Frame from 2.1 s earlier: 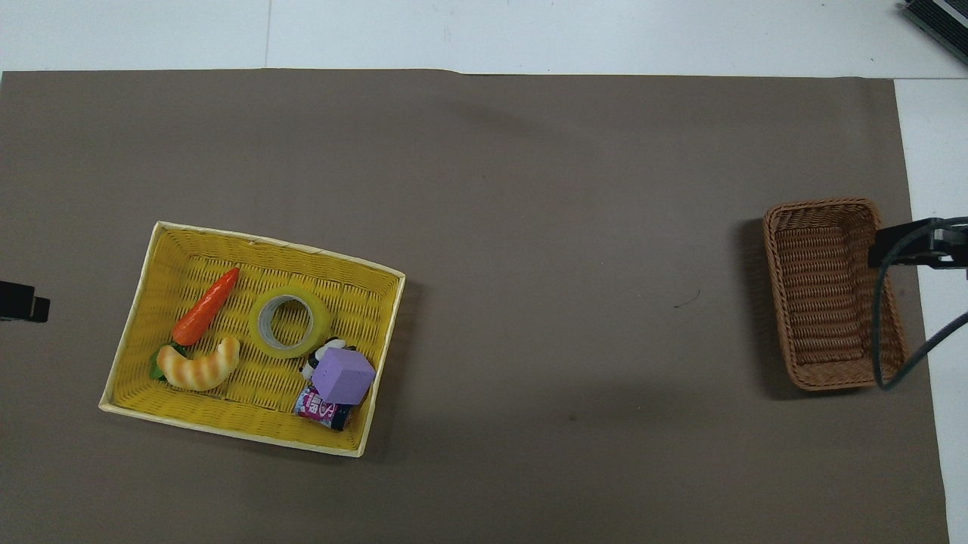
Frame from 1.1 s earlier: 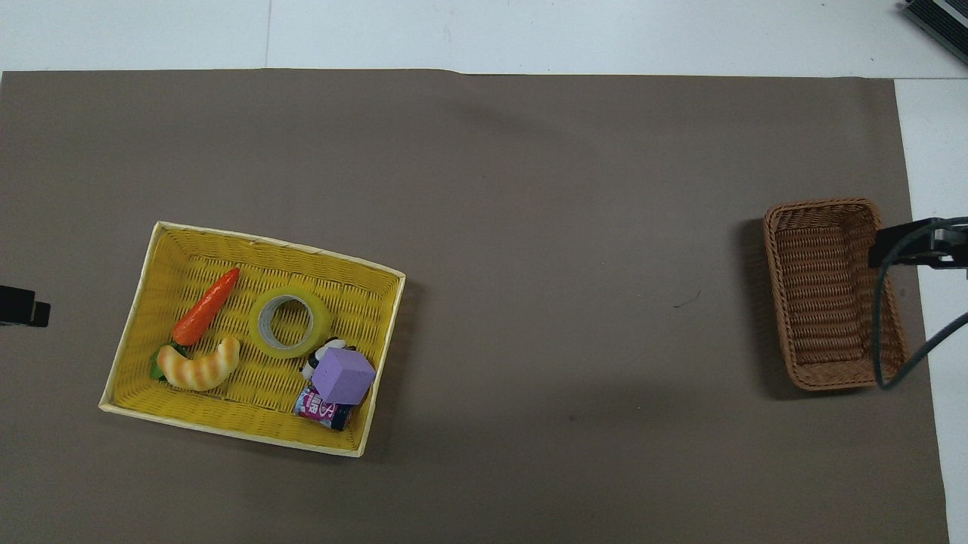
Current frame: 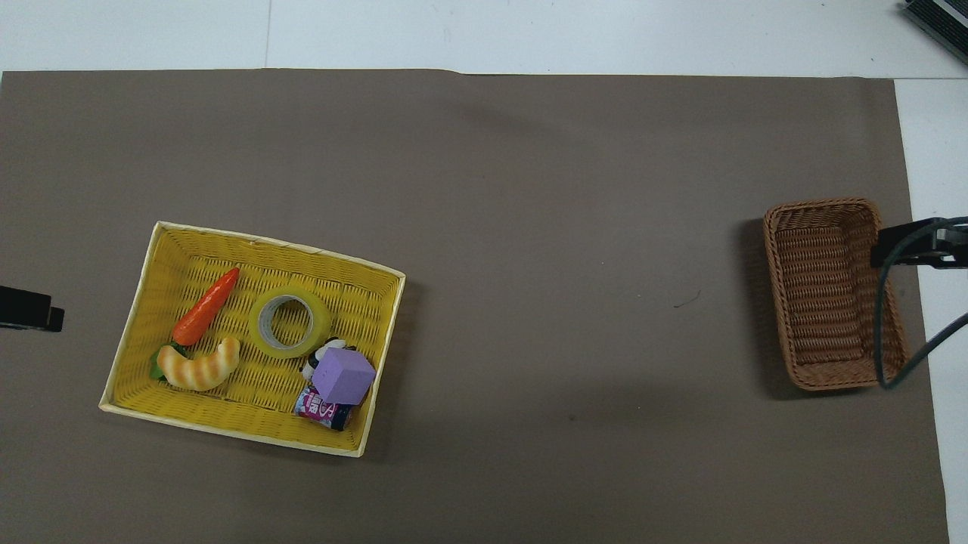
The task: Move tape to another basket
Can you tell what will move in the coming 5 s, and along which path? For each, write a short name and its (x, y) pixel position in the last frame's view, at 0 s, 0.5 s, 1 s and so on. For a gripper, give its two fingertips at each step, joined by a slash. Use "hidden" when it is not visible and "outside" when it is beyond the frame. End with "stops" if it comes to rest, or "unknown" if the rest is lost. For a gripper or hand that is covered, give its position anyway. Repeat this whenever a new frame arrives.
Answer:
yellow tape roll: (289, 322) (289, 322) (289, 322) (289, 322) (288, 323) (286, 324) (275, 310) (258, 283) (269, 285) (363, 299) (491, 296)
robot's left gripper: (50, 319)/outside (121, 306)/(33, 312) (187, 295)/(113, 299) (231, 299)/(166, 303) (276, 311)/(227, 318) (267, 327)/(254, 329) (254, 313)/(241, 315) (221, 286)/(205, 288) (209, 287)/(190, 290) (338, 312)/(321, 317) (469, 310)/(453, 315)
robot's right gripper: outside/(879, 257) (954, 269)/(866, 257) (953, 269)/(865, 261) (954, 269)/(866, 261) (954, 269)/(866, 261) (956, 269)/(868, 261) (953, 269)/(865, 261) (944, 263)/(856, 257) (842, 264)/(767, 266) (707, 259)/(645, 251) (625, 262)/(571, 245)

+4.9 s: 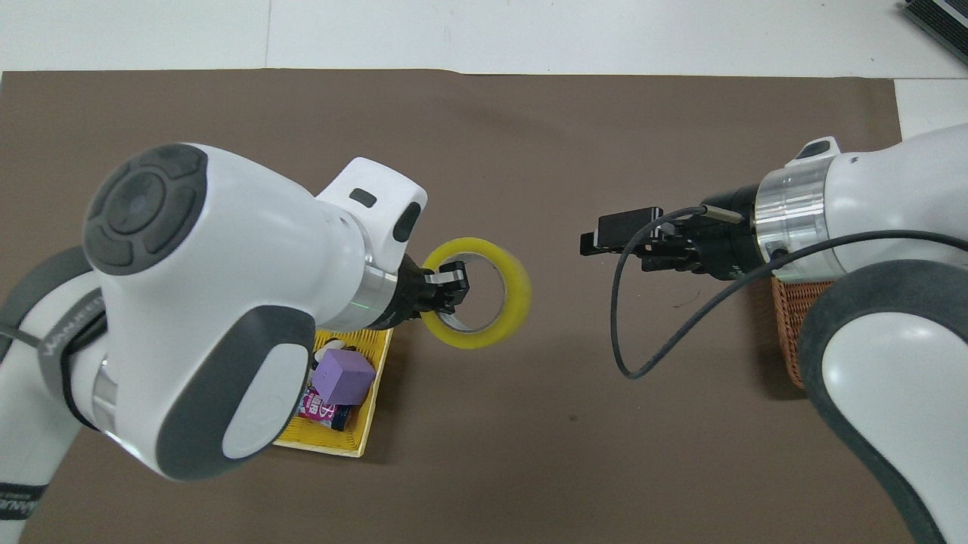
yellow tape roll: (473, 293) (544, 305) (560, 285) (567, 287) (654, 306) (811, 301) (862, 299) (863, 289) (849, 273) (833, 280) (835, 292)
robot's left gripper: (444, 302)/(428, 307) (519, 311)/(503, 315) (542, 291)/(526, 296) (551, 261)/(509, 281) (487, 231)/(426, 274) (327, 201)/(267, 241) (172, 212)/(101, 232) (112, 245)/(27, 248) (99, 264)/(11, 262) (71, 279)/outside (70, 277)/outside
robot's right gripper: (642, 260)/(586, 245) (601, 273)/(551, 258) (600, 283)/(557, 278) (583, 292)/(577, 292) (656, 307)/(656, 307) (803, 296)/(803, 296) (881, 291)/(881, 291) (873, 289)/(873, 289) (858, 275)/(858, 275) (839, 281)/(839, 281) (850, 292)/(832, 293)

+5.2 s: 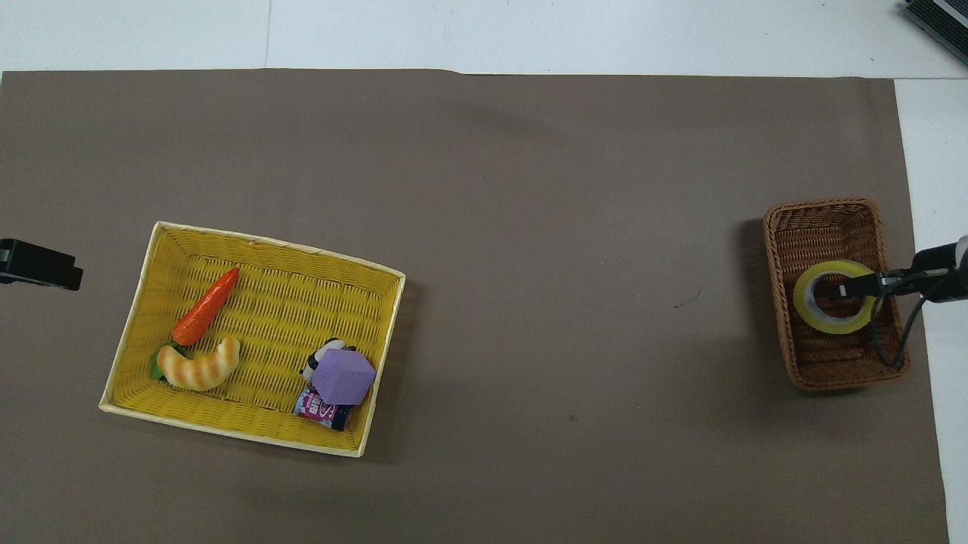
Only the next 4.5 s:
robot's right gripper: (858, 290)/(830, 292) (885, 272)/(848, 272) (894, 237)/(853, 243) (872, 221)/(827, 231) (858, 230)/(799, 241) (827, 256)/(757, 256) (898, 243)/(814, 242) (930, 268)/(845, 256) (954, 274)/(868, 263) (963, 267)/(869, 264)

